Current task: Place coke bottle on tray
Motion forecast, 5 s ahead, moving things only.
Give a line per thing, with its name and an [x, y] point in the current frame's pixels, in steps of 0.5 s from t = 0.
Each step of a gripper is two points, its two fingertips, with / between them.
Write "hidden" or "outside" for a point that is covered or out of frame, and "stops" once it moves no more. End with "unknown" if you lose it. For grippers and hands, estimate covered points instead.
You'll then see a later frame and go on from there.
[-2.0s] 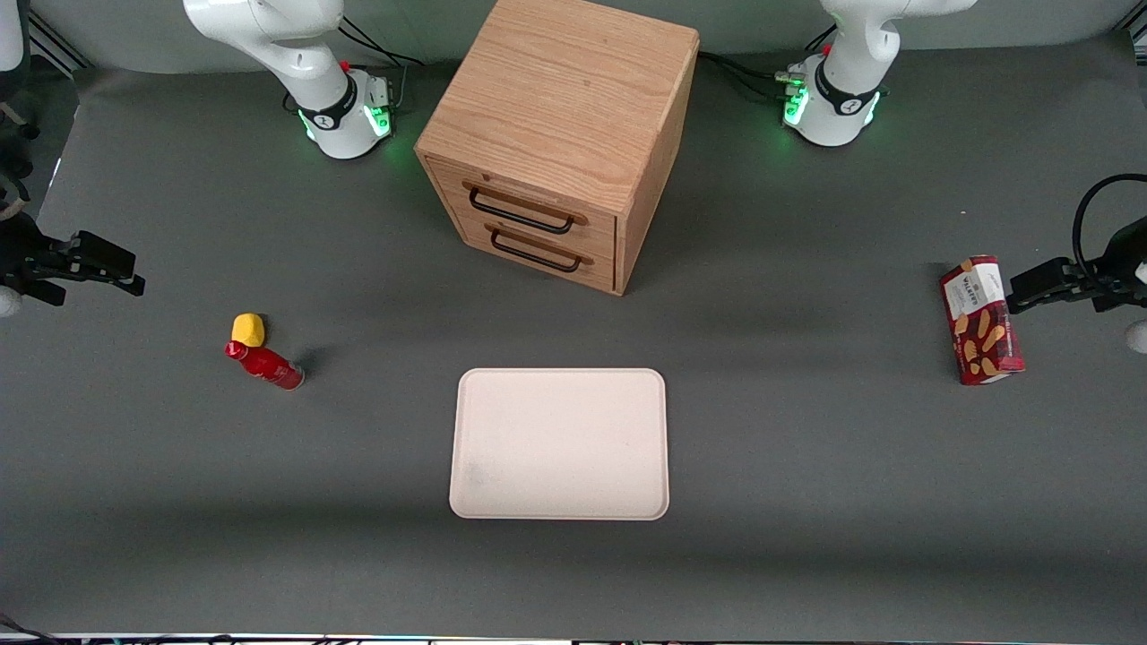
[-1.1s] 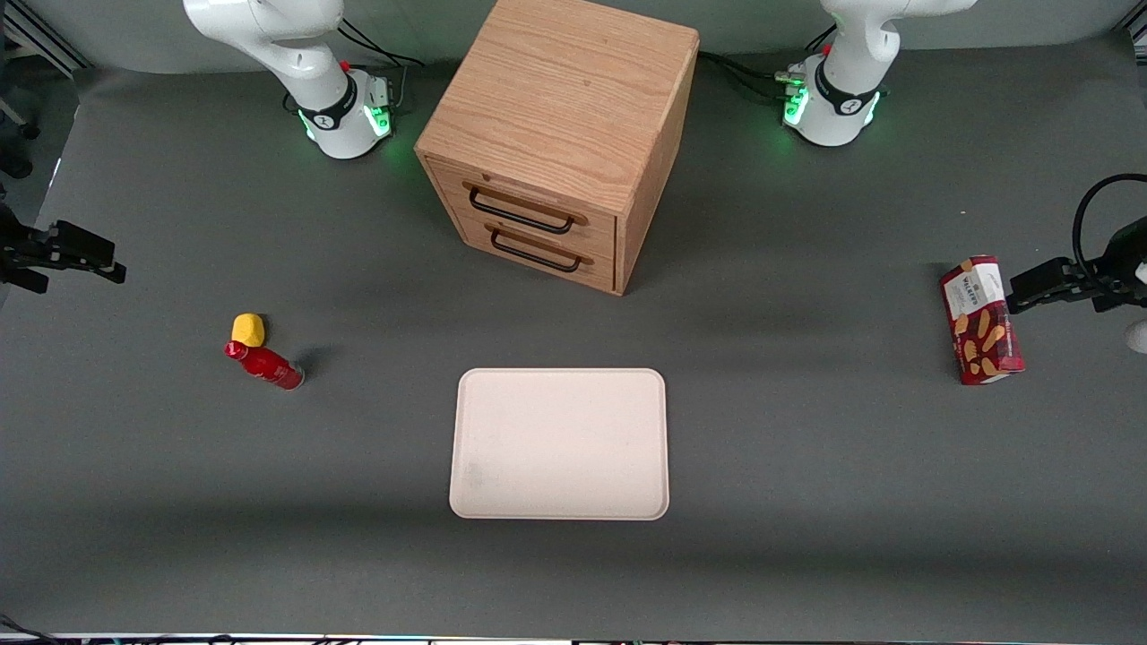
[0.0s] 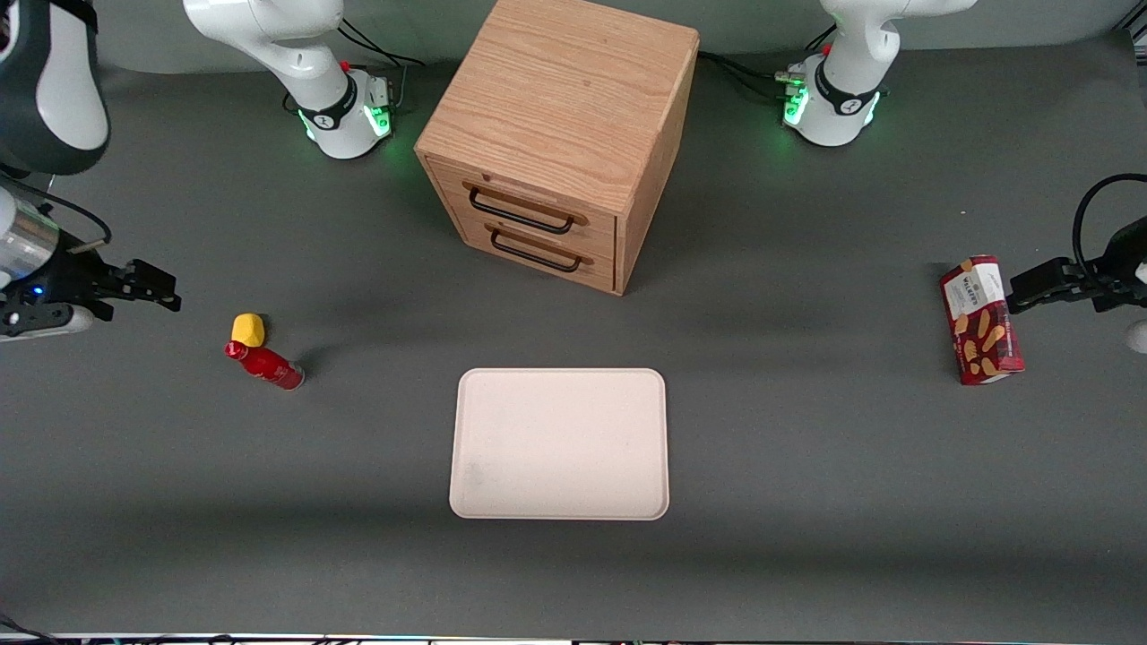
red coke bottle: [267, 366] [267, 366] [267, 366] [267, 366] [267, 366] [267, 366] [215, 339] [151, 298] [128, 282] [210, 320] [343, 347]
gripper: [114, 314]/[176, 306] [164, 338]/[220, 330] [192, 357]/[245, 350] [204, 360]/[254, 353] [230, 357]/[249, 354] [232, 357]/[249, 355] [172, 332]/[191, 329] [92, 287]/[116, 283] [54, 260]/[80, 255] [155, 311]/[181, 305] [305, 337]/[329, 336]

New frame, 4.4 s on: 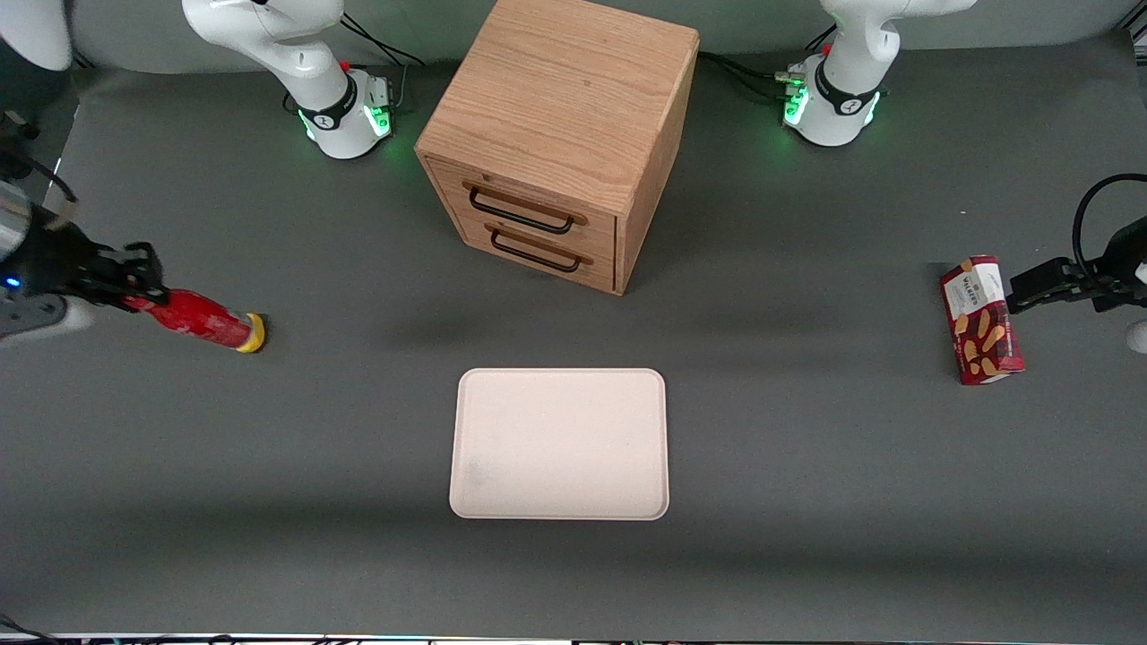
red coke bottle: [195, 317] [332, 345] [431, 354] [446, 379] [456, 404] [467, 429] stops
gripper: [142, 305]/[168, 299] [293, 336]/[317, 334] [400, 340]/[422, 342] [411, 353]/[433, 355] [427, 399]/[448, 401] [440, 421]/[459, 423] [448, 426]/[467, 428] [449, 427]/[469, 429] [430, 424]/[483, 430] [407, 412]/[465, 419] [340, 340]/[406, 349]

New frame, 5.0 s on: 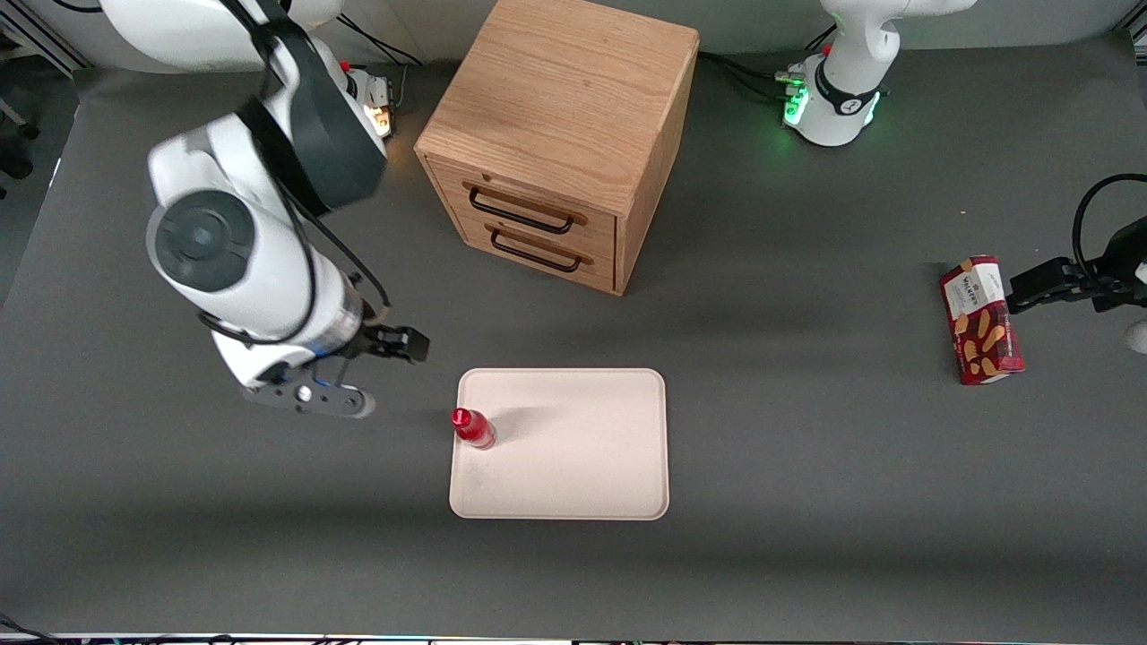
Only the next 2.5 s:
gripper: [346, 346]/[412, 356] [242, 291]/[313, 296] [149, 291]/[222, 287] [88, 305]/[160, 299] [80, 322]/[153, 316] [79, 322]/[152, 316]

